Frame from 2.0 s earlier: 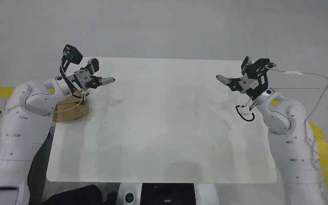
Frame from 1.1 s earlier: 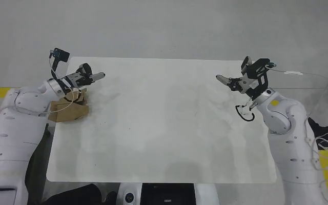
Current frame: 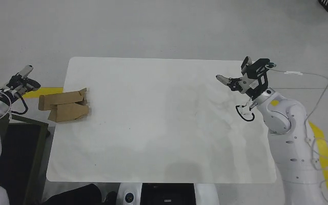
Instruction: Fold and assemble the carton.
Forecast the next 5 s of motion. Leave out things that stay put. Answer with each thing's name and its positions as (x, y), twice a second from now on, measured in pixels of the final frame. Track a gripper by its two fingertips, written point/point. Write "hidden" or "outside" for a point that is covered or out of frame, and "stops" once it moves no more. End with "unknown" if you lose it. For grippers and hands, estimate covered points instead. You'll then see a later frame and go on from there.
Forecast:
brown cardboard carton: (66, 105) (66, 105) (66, 105) (66, 99) (65, 91) (69, 81) (100, 87) (124, 97) (138, 106) (147, 115) (151, 119)
robot's left gripper: (36, 82)/(30, 65) (20, 99)/(10, 80) (41, 112)/(36, 95) (47, 106)/(44, 97) (40, 89)/(39, 89) (43, 68)/(42, 68) (81, 66)/(80, 66) (112, 74)/(112, 74) (130, 82)/(130, 82) (145, 91)/(145, 91) (149, 94)/(149, 95)
robot's right gripper: (216, 78)/(242, 59) (216, 78)/(242, 59) (216, 78)/(242, 59) (216, 78)/(242, 59) (216, 78)/(242, 59) (216, 78)/(242, 59) (216, 78)/(242, 59) (215, 79)/(241, 60) (190, 94)/(204, 73) (170, 112)/(173, 90) (161, 120)/(160, 102)

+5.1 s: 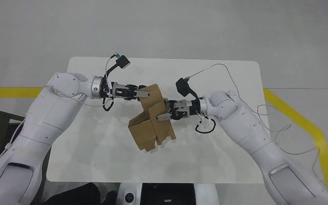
brown cardboard carton: (152, 120) (156, 111) (160, 101) (166, 92) (166, 91) (164, 94) (160, 108) (160, 124) (162, 125) (165, 115) (168, 105)
robot's left gripper: (150, 95)/(150, 95) (150, 92)/(150, 95) (141, 90)/(142, 106) (143, 99)/(143, 117) (147, 102)/(147, 109) (147, 106)/(147, 106) (142, 116)/(142, 116) (142, 129)/(142, 129) (142, 129)/(142, 130) (140, 112)/(140, 117) (141, 109)/(136, 111)
robot's right gripper: (158, 120)/(158, 105) (155, 112)/(155, 112) (169, 94)/(169, 94) (174, 87)/(174, 87) (173, 87)/(173, 86) (178, 89)/(177, 83) (193, 104)/(191, 92) (186, 118)/(182, 106) (178, 116)/(177, 115) (184, 106)/(184, 106) (187, 98)/(187, 98)

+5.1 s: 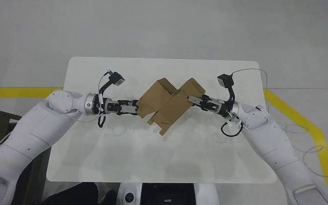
brown cardboard carton: (169, 103) (169, 99) (170, 98) (168, 99) (167, 99) (167, 99) (168, 99) (163, 103) (157, 108) (157, 112) (159, 114)
robot's left gripper: (141, 108)/(136, 110) (145, 111)/(139, 111) (144, 109)/(134, 108) (147, 106)/(142, 102) (149, 103)/(149, 100) (147, 101)/(147, 97) (149, 102)/(149, 100) (145, 99)/(145, 99) (145, 109)/(145, 110) (150, 116)/(150, 116) (151, 119)/(151, 119)
robot's right gripper: (187, 97)/(187, 97) (188, 94)/(188, 94) (188, 94)/(188, 94) (186, 94)/(186, 94) (185, 95)/(185, 95) (186, 95)/(186, 95) (186, 95)/(186, 95) (193, 100)/(193, 94) (192, 115)/(186, 101) (180, 118)/(173, 105) (174, 118)/(170, 107)

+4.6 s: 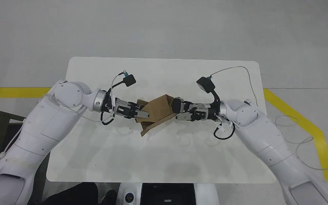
brown cardboard carton: (157, 112) (159, 115) (159, 115) (159, 116) (160, 117) (160, 118) (163, 113) (164, 111) (164, 112) (162, 112) (160, 113)
robot's left gripper: (150, 116)/(150, 116) (151, 119)/(151, 119) (151, 121)/(151, 121) (150, 121)/(150, 121) (150, 122)/(150, 122) (150, 123)/(150, 123) (147, 115)/(147, 126) (144, 109)/(140, 115) (145, 111)/(141, 117) (145, 113)/(139, 119) (149, 115)/(144, 122)
robot's right gripper: (178, 119)/(171, 106) (174, 118)/(170, 107) (170, 119)/(167, 110) (168, 117)/(166, 111) (167, 117)/(166, 113) (163, 116)/(163, 115) (167, 110)/(167, 110) (168, 109)/(168, 109) (166, 110)/(166, 110) (166, 109)/(166, 109) (159, 112)/(159, 112)

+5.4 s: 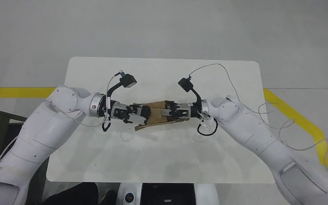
brown cardboard carton: (157, 113) (159, 111) (153, 121) (156, 113) (159, 105) (160, 98) (155, 97) (155, 97) (158, 98) (159, 102) (160, 107)
robot's left gripper: (150, 115)/(145, 123) (145, 112)/(140, 118) (143, 107)/(139, 113) (143, 107)/(139, 113) (146, 112)/(142, 120) (147, 118)/(142, 128) (148, 120)/(144, 129) (147, 118)/(143, 127) (141, 112)/(138, 118) (132, 104)/(139, 111) (133, 102)/(143, 110)
robot's right gripper: (156, 112)/(156, 112) (161, 110)/(161, 109) (155, 119)/(155, 119) (156, 112)/(156, 112) (163, 102)/(163, 102) (164, 96)/(164, 96) (158, 98)/(158, 98) (155, 100)/(155, 100) (166, 97)/(166, 97) (169, 104)/(169, 104) (165, 107)/(165, 107)

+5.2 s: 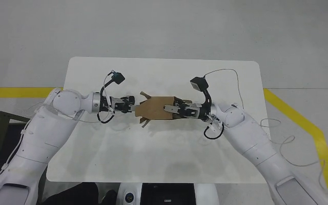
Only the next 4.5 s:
brown cardboard carton: (160, 108) (163, 104) (165, 99) (163, 99) (156, 103) (155, 106) (155, 110) (155, 113) stops
robot's left gripper: (135, 102)/(144, 110) (136, 101)/(144, 107) (135, 101)/(143, 105) (135, 108)/(144, 116) (134, 106)/(142, 112) (134, 107)/(143, 113) (127, 100)/(135, 102) (129, 102)/(137, 105) (133, 104)/(141, 108) (130, 101)/(138, 104)
robot's right gripper: (163, 108)/(163, 107) (158, 110)/(158, 110) (162, 105)/(162, 105) (165, 100)/(165, 100) (157, 106)/(157, 106) (156, 107)/(156, 107) (157, 117)/(157, 117) (156, 114)/(156, 114) (153, 114)/(153, 114) (159, 111)/(159, 111)

